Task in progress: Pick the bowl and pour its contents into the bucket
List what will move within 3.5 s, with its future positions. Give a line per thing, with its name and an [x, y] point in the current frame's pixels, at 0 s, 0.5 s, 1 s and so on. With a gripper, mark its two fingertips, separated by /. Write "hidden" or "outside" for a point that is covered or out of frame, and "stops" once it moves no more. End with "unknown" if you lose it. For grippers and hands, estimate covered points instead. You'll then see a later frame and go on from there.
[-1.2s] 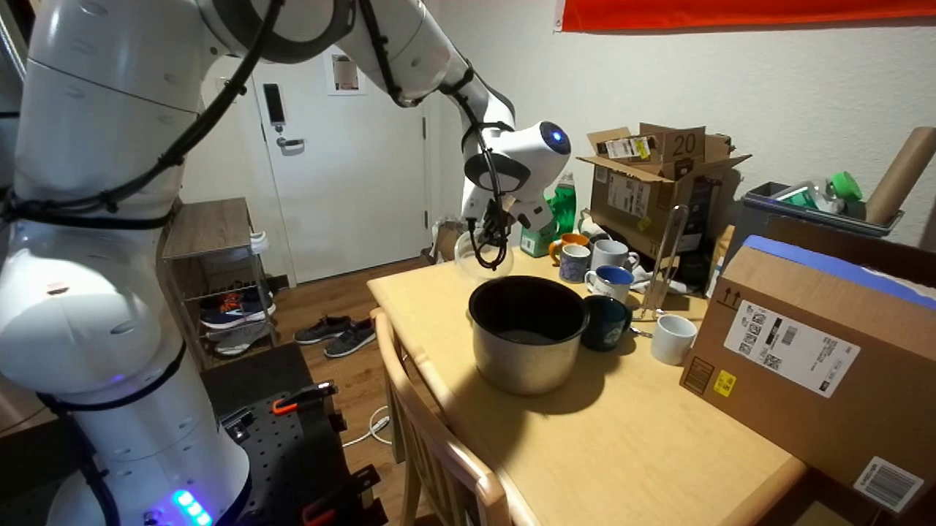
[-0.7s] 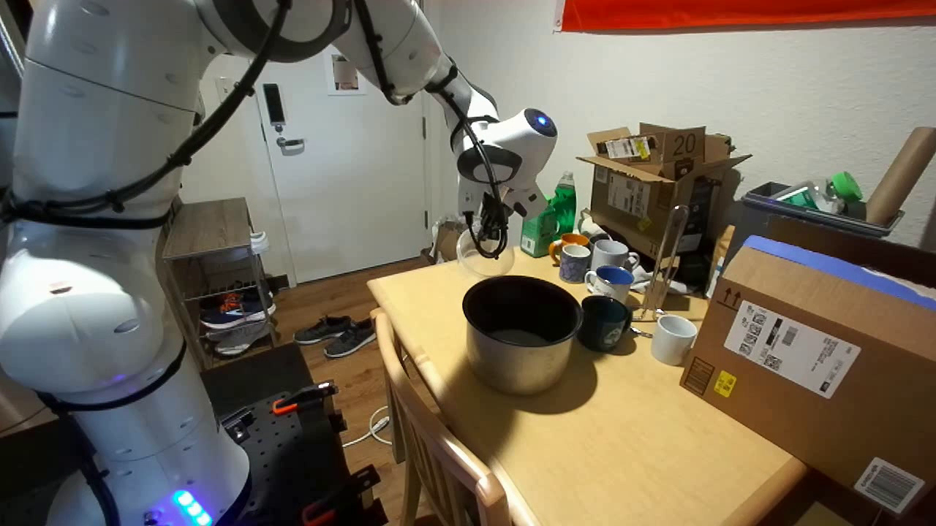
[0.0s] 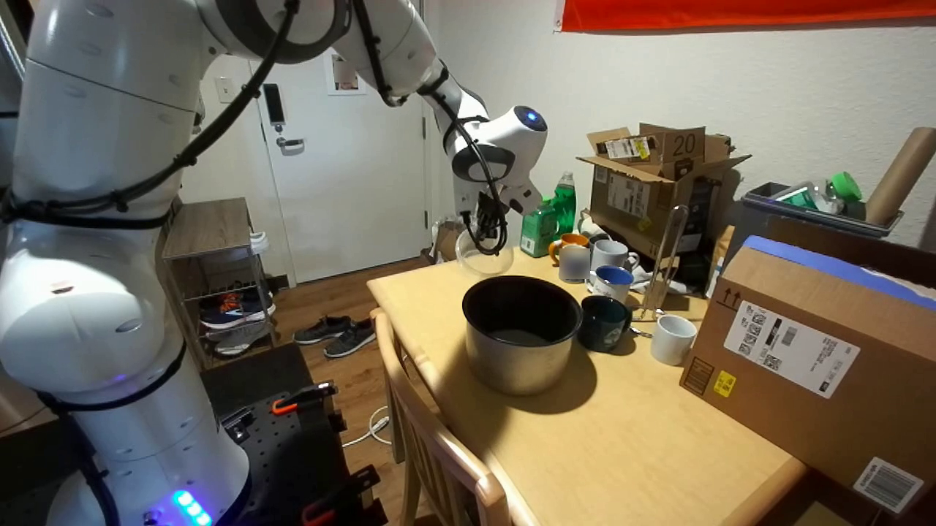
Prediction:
clear plastic bowl: [484, 254] [475, 264] [477, 276] [478, 290] [478, 296] stops
gripper: [480, 240]/[480, 238] [470, 251]/[470, 249] [471, 266]/[470, 265] [473, 281]/[473, 280] [473, 285]/[472, 283] [474, 288]/[469, 277] [474, 282]/[464, 265] [469, 256]/[460, 237]

